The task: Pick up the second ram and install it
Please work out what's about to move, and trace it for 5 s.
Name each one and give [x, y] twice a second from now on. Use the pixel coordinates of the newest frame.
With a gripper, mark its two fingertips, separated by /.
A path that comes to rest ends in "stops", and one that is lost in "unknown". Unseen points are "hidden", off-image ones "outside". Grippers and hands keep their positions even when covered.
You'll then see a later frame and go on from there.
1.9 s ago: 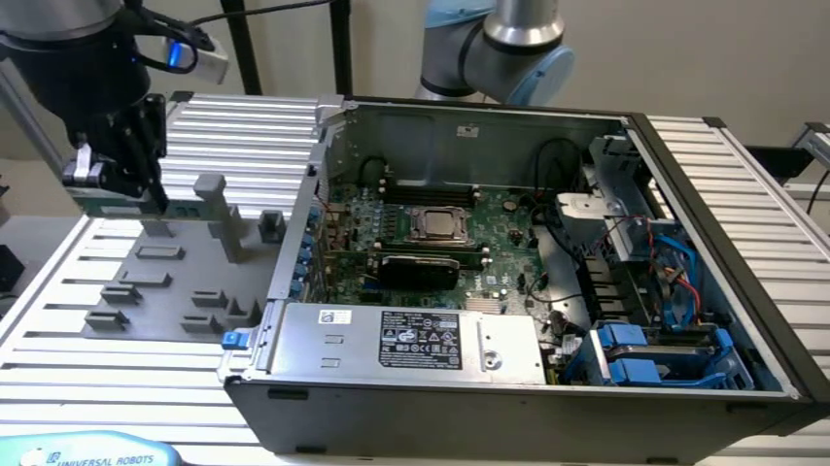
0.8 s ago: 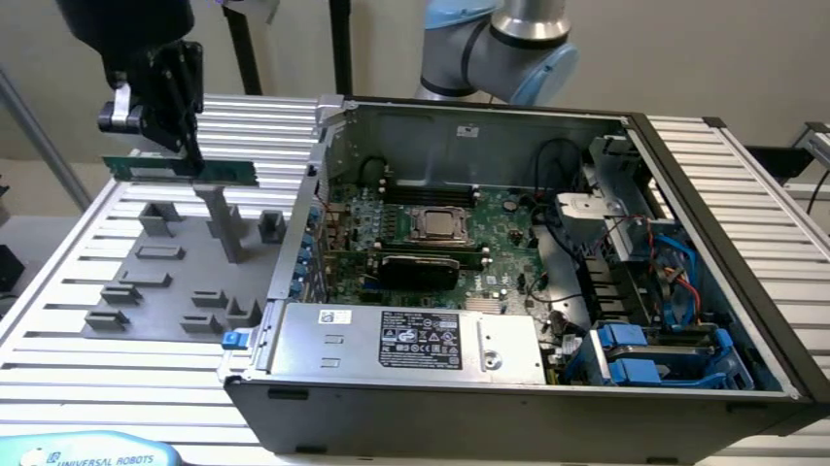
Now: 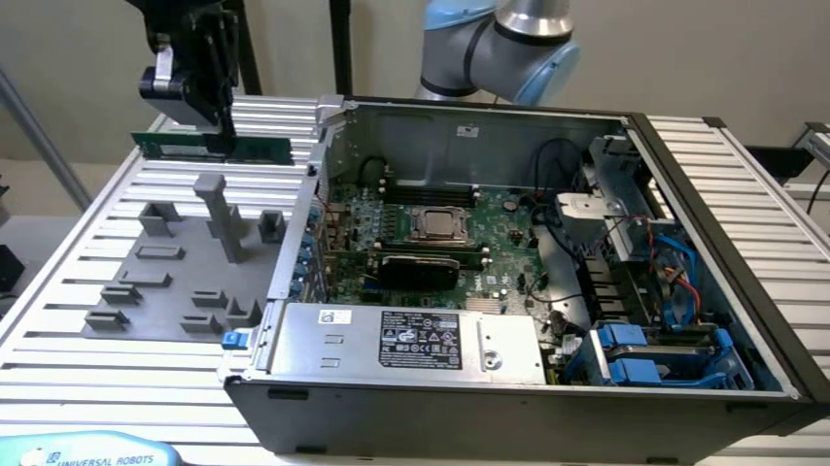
green RAM stick: [213, 148] [238, 144] [264, 143] [293, 144] [318, 145] [345, 145] [372, 146] [392, 147] [411, 147] [427, 148] [438, 149]
gripper: [224, 147]/[223, 150] [249, 142]/[248, 145] [275, 142]/[274, 145] [302, 143]/[301, 146] [328, 144]/[328, 146] [354, 145]/[354, 147] [381, 146]/[381, 148] [402, 147]/[402, 149] [420, 147]/[420, 149] [434, 148]/[435, 150] [444, 147]/[445, 149]

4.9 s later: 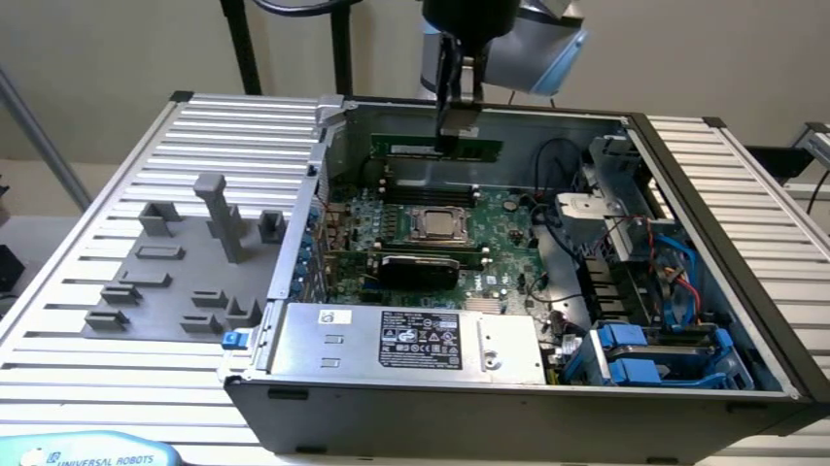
green RAM stick: [437, 149] [441, 150] [445, 153] [445, 156] [444, 158] [444, 160] [444, 160] [444, 160] [443, 162] [443, 168] [442, 174]
gripper: [443, 147]/[443, 149] [449, 149]/[449, 151] [451, 152]/[451, 154] [452, 155]/[452, 157] [450, 158]/[450, 160] [450, 160]/[450, 162] [450, 160]/[450, 162] [450, 160]/[450, 162] [450, 161]/[450, 163] [449, 167]/[449, 169] [448, 173]/[448, 175]

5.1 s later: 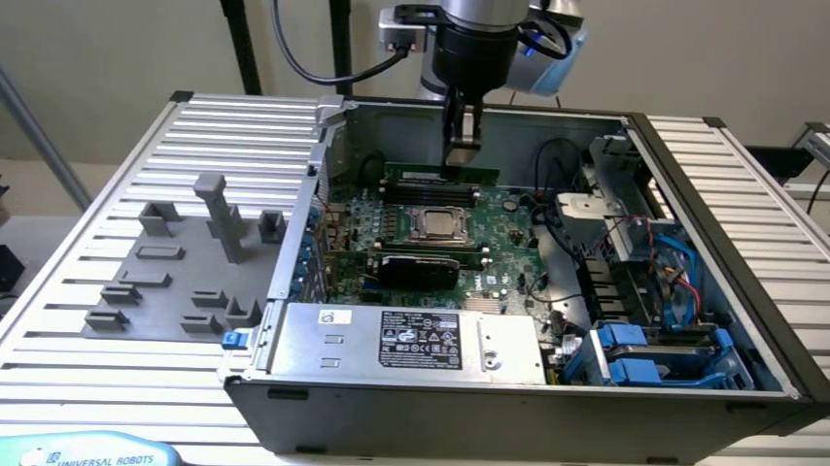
green RAM stick: [442, 175] [441, 181] [439, 188] [438, 194] [438, 200] [437, 206] [436, 212] [436, 219] [435, 225] [434, 231] [434, 236]
gripper: [448, 174]/[448, 176] [447, 180]/[447, 182] [446, 186]/[446, 188] [445, 192]/[445, 194] [443, 198]/[444, 200] [442, 205]/[443, 206] [442, 211]/[442, 213] [442, 218]/[442, 220] [441, 224]/[441, 226] [441, 229]/[441, 231] [441, 234]/[441, 236]

